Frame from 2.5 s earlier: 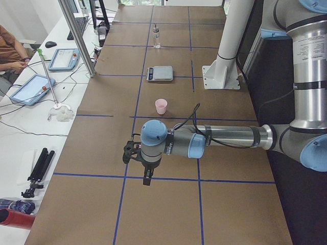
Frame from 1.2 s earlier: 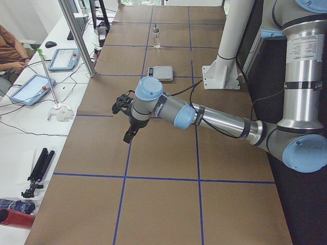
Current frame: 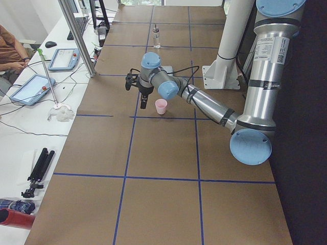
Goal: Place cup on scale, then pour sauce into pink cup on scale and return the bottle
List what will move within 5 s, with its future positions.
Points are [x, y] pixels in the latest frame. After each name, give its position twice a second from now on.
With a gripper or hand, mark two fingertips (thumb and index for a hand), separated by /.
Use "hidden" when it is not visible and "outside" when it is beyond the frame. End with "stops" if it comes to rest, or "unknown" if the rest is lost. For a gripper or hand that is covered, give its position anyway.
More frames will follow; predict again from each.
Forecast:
pink cup: [161, 106] [161, 106] [161, 106] [161, 106] [161, 106] [161, 102] [160, 90] [159, 79] [158, 70] [157, 62] [156, 63]
robot's left gripper: [142, 108]/[144, 95] [154, 109]/[153, 97] [156, 112]/[155, 101] [160, 113]/[158, 103] [161, 116]/[160, 106] [162, 114]/[161, 109] [164, 102]/[164, 102] [160, 82]/[160, 82] [156, 68]/[156, 67] [160, 65]/[160, 65] [160, 65]/[160, 65]

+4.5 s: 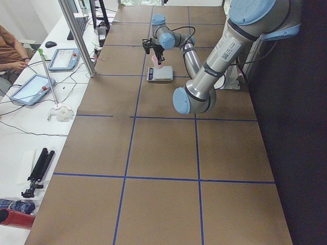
pink cup: [157, 62] [156, 63] [156, 64] [157, 66] [159, 67] [162, 68] stops
robot's left gripper: [160, 65]/[160, 65] [160, 65]/[159, 65] [158, 68]/[158, 68] [159, 67]/[159, 66] [162, 68]/[162, 68] [164, 71]/[164, 70] [167, 71]/[163, 65] [166, 67]/[162, 58] [163, 69]/[160, 60] [159, 71]/[158, 61] [158, 74]/[159, 65]
robot's right gripper: [165, 6]/[167, 4] [167, 7]/[168, 6] [166, 8]/[168, 5] [166, 10]/[168, 7] [168, 14]/[169, 10] [168, 16]/[169, 12] [168, 17]/[168, 12] [168, 19]/[168, 14] [166, 27]/[167, 22] [166, 33]/[166, 29] [165, 40]/[164, 35]

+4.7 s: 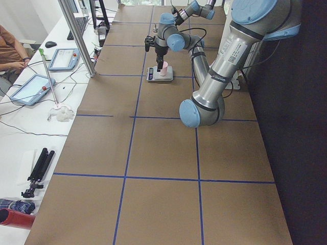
clear glass sauce bottle: [156, 38] [156, 38] [156, 38] [156, 38] [156, 38] hidden hidden hidden hidden [152, 32] [150, 31]
robot's left gripper: [159, 72]/[158, 63] [157, 77]/[159, 67] [153, 82]/[156, 73] [153, 85]/[156, 77] [150, 89]/[154, 80] [147, 92]/[152, 84] [147, 93]/[152, 85] [147, 93]/[152, 85] [147, 92]/[152, 84] [146, 92]/[151, 84] [138, 101]/[147, 93]
robot's right gripper: [166, 35]/[165, 31] [164, 41]/[163, 36] [163, 44]/[162, 38] [161, 44]/[160, 38] [159, 44]/[158, 38] [157, 45]/[156, 39] [156, 45]/[155, 39] [154, 45]/[154, 39] [151, 45]/[151, 41] [150, 40]/[149, 36] [149, 35]/[148, 30]

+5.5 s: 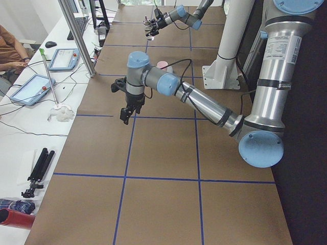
clear glass sauce bottle: [149, 30] [149, 30] [150, 31] [153, 33] [156, 35] [158, 37] [160, 39] stops
robot's left gripper: [126, 124]/[137, 114] [117, 150]/[130, 139] [117, 156]/[130, 145] [117, 159]/[130, 148] [116, 160]/[129, 148] [115, 162]/[128, 150] [115, 162]/[128, 150] [115, 162]/[127, 150] [113, 163]/[126, 151] stops
robot's right gripper: [146, 36]/[145, 31] [145, 37]/[144, 32] [148, 39]/[145, 32] [150, 41]/[148, 34] [155, 43]/[153, 35] [156, 44]/[155, 36] [156, 43]/[154, 35] [155, 43]/[154, 36] [154, 42]/[153, 35] stops

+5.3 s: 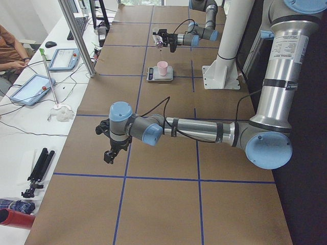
clear glass sauce bottle: [158, 41] [159, 42] [159, 43] [159, 43] [160, 43] [160, 42] [156, 36] [150, 28] stops
robot's left gripper: [112, 162]/[125, 151] [111, 163]/[124, 151] [111, 163]/[124, 151] [110, 163]/[123, 151] [109, 162]/[122, 151] [108, 161]/[121, 149] [105, 160]/[119, 149] [105, 169]/[118, 155] [119, 174]/[129, 159] [119, 172]/[129, 156] [118, 171]/[129, 155]
robot's right gripper: [153, 41]/[152, 34] [153, 42]/[152, 35] [154, 43]/[153, 36] [154, 44]/[153, 37] [155, 46]/[153, 38] [155, 47]/[153, 38] [155, 42]/[153, 34] [148, 35]/[146, 27] [143, 28]/[142, 22] [145, 28]/[145, 23] [146, 30]/[147, 27]

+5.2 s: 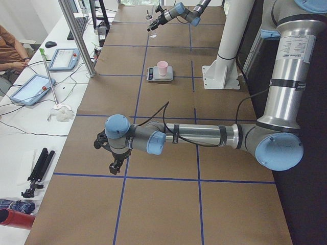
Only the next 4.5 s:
clear glass sauce bottle: [151, 26] [154, 31] [156, 34] [157, 35] [158, 37] stops
human hand on the left: [24, 63]/[27, 65] [24, 63]/[27, 66] [24, 63]/[26, 66] [23, 63]/[26, 66] [23, 63]/[25, 66] [22, 63]/[25, 66] [25, 62]/[27, 65] [28, 60]/[31, 63] [31, 58]/[34, 61] [33, 56]/[36, 58]
human hand on the right: [26, 61]/[27, 64] [25, 61]/[26, 64] [22, 59]/[23, 63] [16, 57]/[18, 61] [10, 54]/[13, 59] [10, 54]/[13, 60] [22, 47]/[25, 51] [38, 39]/[41, 39] [49, 33]/[51, 31] [49, 33]/[52, 31]
robot's right gripper: [148, 32]/[149, 29] [152, 37]/[153, 33] [153, 40]/[154, 36] [154, 42]/[155, 37] [155, 43]/[156, 39] stops

